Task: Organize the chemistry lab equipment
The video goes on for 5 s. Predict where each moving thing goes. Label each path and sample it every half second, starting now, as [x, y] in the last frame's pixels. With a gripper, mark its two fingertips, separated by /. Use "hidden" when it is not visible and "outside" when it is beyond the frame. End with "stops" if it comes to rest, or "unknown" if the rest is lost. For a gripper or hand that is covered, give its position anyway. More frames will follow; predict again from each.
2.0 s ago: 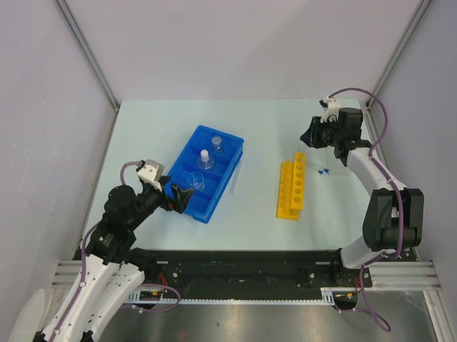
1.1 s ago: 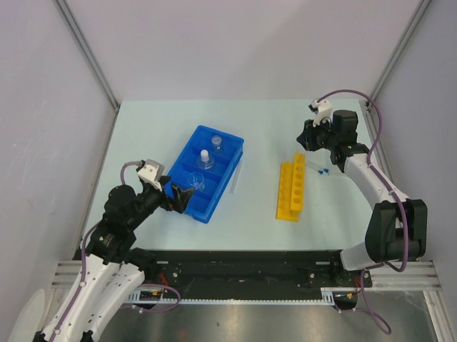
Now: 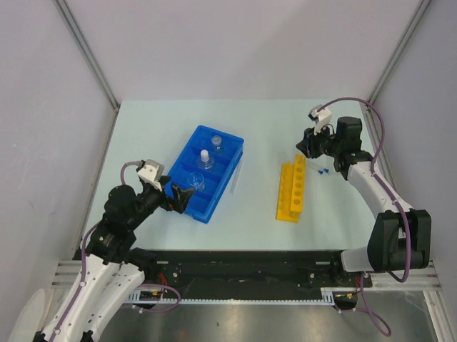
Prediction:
clear glass test tube: [236, 177] [236, 177] [236, 177] hidden [236, 177] [236, 177] [236, 177] [237, 178] [241, 185] [247, 195] [255, 202]
robot's left gripper: [171, 177]/[194, 188] [172, 178]/[194, 188] [205, 180]/[224, 189] [235, 188]/[252, 197] [238, 181]/[251, 187] [235, 179]/[244, 183] [234, 180]/[242, 184] [232, 182]/[240, 186] [237, 190]/[240, 191] [246, 199]/[248, 200] [250, 209]/[251, 210]
robot's right gripper: [297, 145]/[302, 142] [301, 140]/[312, 133] [307, 147]/[321, 137] [317, 151]/[330, 142] [319, 152]/[331, 143] [319, 153]/[331, 144] [319, 153]/[331, 144] [320, 153]/[331, 144] [319, 155]/[331, 144] [314, 150]/[320, 131] [284, 162]/[279, 145]

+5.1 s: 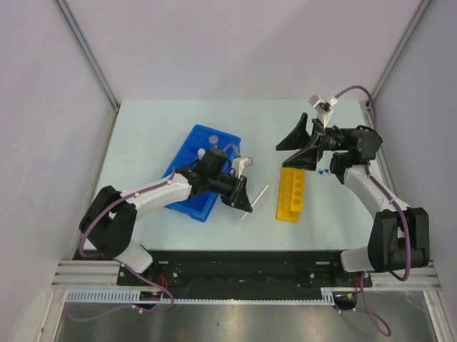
clear glass test tube: [255, 202] [255, 202] [253, 209] hidden hidden hidden [272, 157] [286, 147] [288, 146] [288, 149] [281, 157]
robot's left gripper: [250, 209]/[251, 210] [250, 209]/[252, 209] [250, 214]/[251, 215] [251, 217]/[252, 218] [252, 216]/[253, 217] [234, 189]/[243, 192] [239, 178]/[249, 189] [271, 161]/[285, 164] [286, 167]/[295, 168] [286, 168]/[289, 169] [276, 174]/[278, 177]
robot's right gripper: [282, 162]/[276, 147] [258, 122]/[266, 94] [271, 208]/[260, 182] [266, 211]/[258, 197] [261, 211]/[259, 208] [264, 203]/[263, 198] [271, 160]/[273, 158] [280, 152]/[281, 152] [281, 152]/[282, 153] [282, 152]/[285, 152] [285, 154]/[291, 152]

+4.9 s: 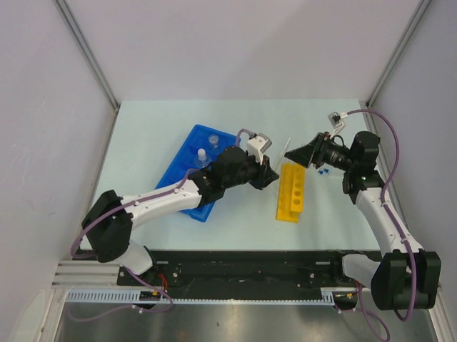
clear glass test tube: [281, 156] [279, 168] [280, 169] [291, 167] [304, 159] [305, 156] [303, 158] [302, 162] stops
robot's left gripper: [276, 174]/[278, 176] [272, 181]/[275, 183] [267, 176]/[277, 186] [231, 166]/[248, 178] [207, 176]/[225, 188] [204, 180]/[222, 191] [203, 182]/[221, 192] stops
robot's right gripper: [286, 153]/[292, 152] [283, 154]/[286, 153] [284, 154]/[285, 154] [300, 150]/[302, 149] [309, 149]/[311, 148] [307, 147]/[310, 146] [301, 150]/[304, 148] [299, 159]/[302, 157] [299, 161]/[303, 158] [301, 160]/[305, 157] [302, 156]/[310, 151]

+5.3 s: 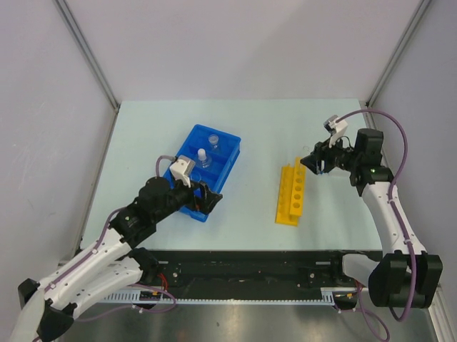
blue compartment bin: [201, 172] [201, 172] [201, 172] [197, 171] [181, 165] [156, 155] [145, 150] stops
small glass jar: [214, 141] [214, 141] [214, 141] hidden hidden hidden hidden hidden [149, 120] stops
white-capped glass bottle: [203, 158] hidden hidden hidden hidden hidden hidden hidden [145, 137] stops
small glass beaker: [194, 181] hidden [194, 181] [191, 179] [177, 172] [153, 162] [142, 157] stops
robot's left gripper: [201, 185]/[221, 194] [209, 183]/[228, 190] [219, 171]/[232, 177] [220, 171]/[225, 173] [200, 163]/[202, 164] [170, 147]/[172, 147] [164, 143]/[171, 144] [159, 133]/[177, 131] [206, 159]/[228, 159] [259, 178]/[283, 182] [284, 187]/[306, 191]
robot's right gripper: [301, 160]/[311, 154] [305, 170]/[316, 162] [308, 170]/[319, 161] [309, 170]/[319, 160] [310, 170]/[321, 160] [311, 170]/[322, 159] [312, 169]/[323, 159] [313, 169]/[324, 159] [316, 168]/[328, 159] [323, 166]/[336, 159] [325, 166]/[338, 159]

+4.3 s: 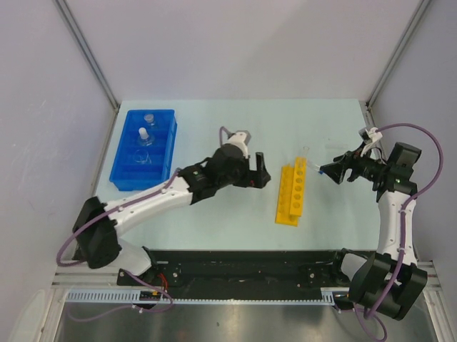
yellow test tube rack: [291, 192] [291, 192] [290, 192] [289, 192] [284, 190] [268, 186] [261, 183] stops
clear glass test tube: [303, 156] hidden hidden [303, 156] [299, 156] [282, 153] [274, 149] hidden [273, 148] stops
clear glass test tube: [301, 164] hidden hidden hidden hidden hidden hidden hidden [271, 170] stops
robot's left gripper: [246, 174]/[269, 177] [280, 186]/[303, 190] [290, 190]/[307, 194] [289, 192]/[302, 196] [285, 190]/[295, 193] [267, 185]/[277, 188] [260, 182]/[270, 185] [256, 180]/[274, 185] [253, 164]/[275, 167] [262, 161]/[277, 161] [262, 158]/[274, 158]

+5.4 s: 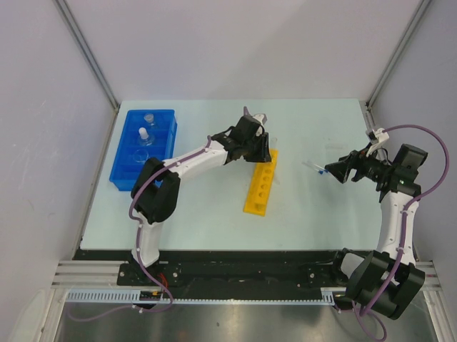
clear glass test tube: [271, 170] [271, 170] [268, 163] [266, 157] hidden hidden hidden hidden hidden [266, 152] hidden
robot's left gripper: [263, 159]/[270, 160] [266, 156]/[269, 157] [263, 149]/[266, 149] [261, 144]/[264, 145] [264, 145]/[267, 147] [264, 147]/[267, 149] [261, 148]/[270, 152] [252, 144]/[274, 153] [235, 148]/[257, 154] [237, 168]/[258, 174] [251, 180]/[272, 188]

